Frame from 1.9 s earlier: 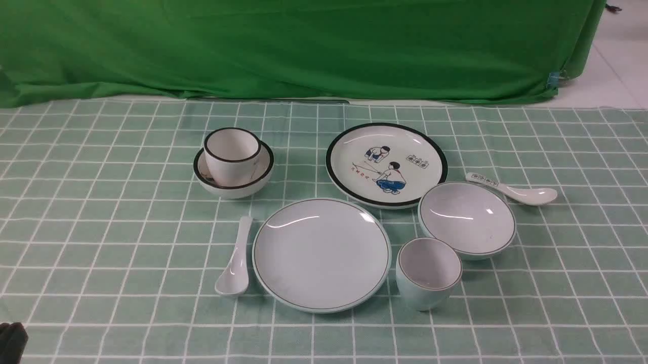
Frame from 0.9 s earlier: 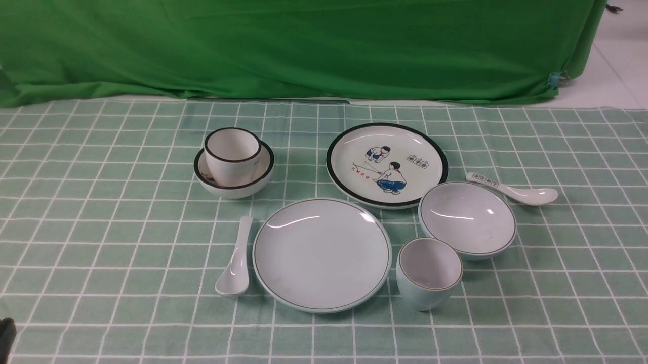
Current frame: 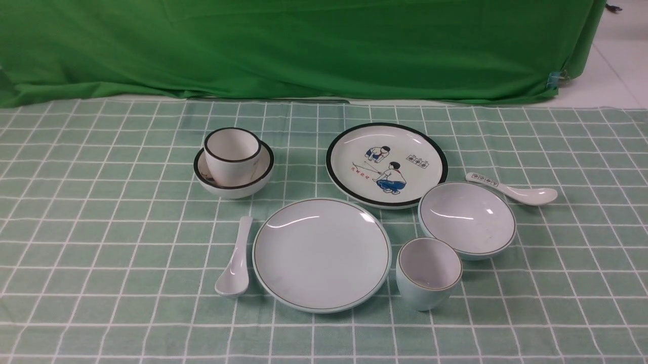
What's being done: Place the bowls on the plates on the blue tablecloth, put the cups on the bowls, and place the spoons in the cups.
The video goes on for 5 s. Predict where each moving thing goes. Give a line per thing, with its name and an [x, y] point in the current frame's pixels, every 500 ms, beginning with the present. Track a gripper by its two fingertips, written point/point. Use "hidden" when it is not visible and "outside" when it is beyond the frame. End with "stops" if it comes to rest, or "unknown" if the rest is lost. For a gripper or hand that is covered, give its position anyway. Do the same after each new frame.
pale blue bowl: [467, 220] [467, 220] [467, 220] [467, 220] [467, 220] [467, 220] [465, 220] [452, 170] [323, 234] [325, 239] [326, 242]
robot's left gripper: outside [111, 188]/[113, 189] [88, 192]/[90, 192] [48, 284]/[50, 284] [128, 264]/[129, 264] [123, 249]/[125, 250] [124, 250]/[125, 251] [124, 252]/[126, 253] [138, 259]/[140, 260] [153, 269]/[154, 271] [155, 282]/[156, 284]
robot's right gripper: outside outside outside [565, 239]/[578, 228] [504, 253]/[529, 238] [496, 223]/[523, 224] [491, 226]/[500, 226] [484, 145]/[490, 145] [352, 212]/[358, 210] [346, 222]/[351, 220] [352, 220]/[379, 210]

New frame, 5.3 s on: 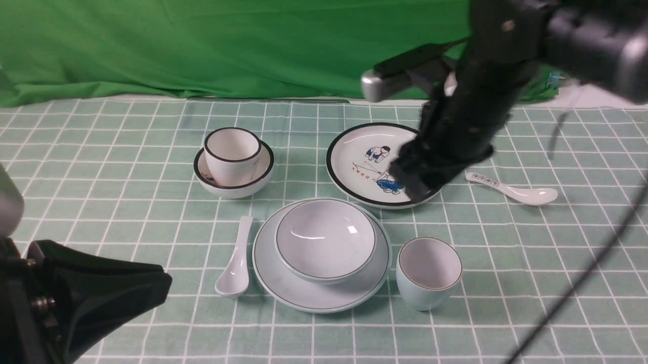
pale blue cup: [429, 273] [429, 273] [429, 273] [388, 255] [347, 236] [329, 233] [323, 233] stops
plain white spoon: [236, 261] [236, 261] [236, 261] [236, 261] [236, 261] [236, 261] [236, 261] [236, 261] [236, 261] [227, 260] [242, 221]
robot's left gripper: [155, 285]/[157, 287] [154, 279]/[156, 280] [154, 278]/[156, 280] [154, 278]/[155, 280] [151, 276]/[153, 277] [151, 276]/[152, 278] [200, 316]/[200, 316] [219, 255]/[222, 256] [219, 235]/[243, 241] [229, 244]/[246, 249] [230, 240]/[232, 241]
robot's right gripper: [404, 195]/[431, 178] [408, 274]/[433, 253] [396, 301]/[413, 285] [358, 240]/[363, 235] [308, 248]/[313, 244] [296, 255]/[317, 235] [403, 180]/[413, 169] [536, 255]/[547, 243] [564, 278]/[575, 266] [564, 280]/[577, 268] [570, 289]/[584, 276]

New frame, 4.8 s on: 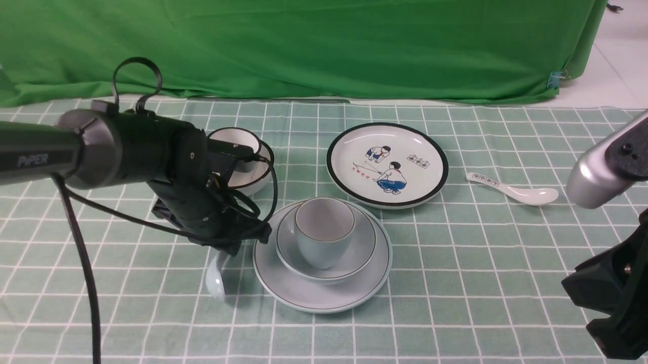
plain white spoon: [220, 260] [276, 162] [323, 148] [323, 184] [322, 196] [319, 201] stops
robot's left gripper: [233, 247]/[236, 247] [285, 135]/[287, 136] [334, 124]/[337, 126] [334, 164]/[337, 165] [326, 174]/[347, 187] [283, 133]/[319, 152] [117, 190]/[118, 191] [115, 235]/[116, 235] stops
robot's right gripper: [566, 283]/[580, 271] [571, 288]/[586, 274] [571, 287]/[586, 274] [573, 292]/[590, 278] [573, 292]/[589, 279] [592, 271]/[609, 257] outside outside outside outside outside

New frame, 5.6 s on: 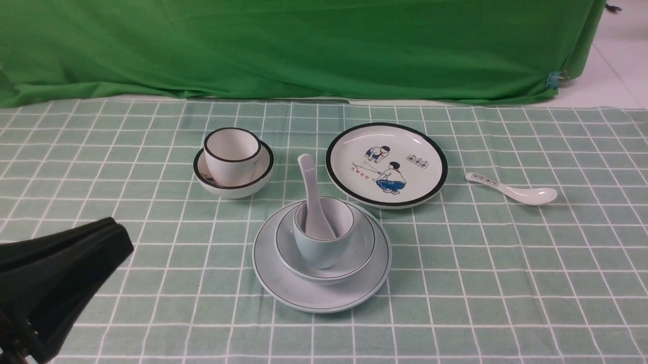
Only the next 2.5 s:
robot's left gripper: [115, 235]/[116, 236] [115, 235]/[116, 236] [115, 235]/[116, 236] [32, 216]/[34, 217] [2, 334]/[3, 334] [2, 334]/[4, 334]

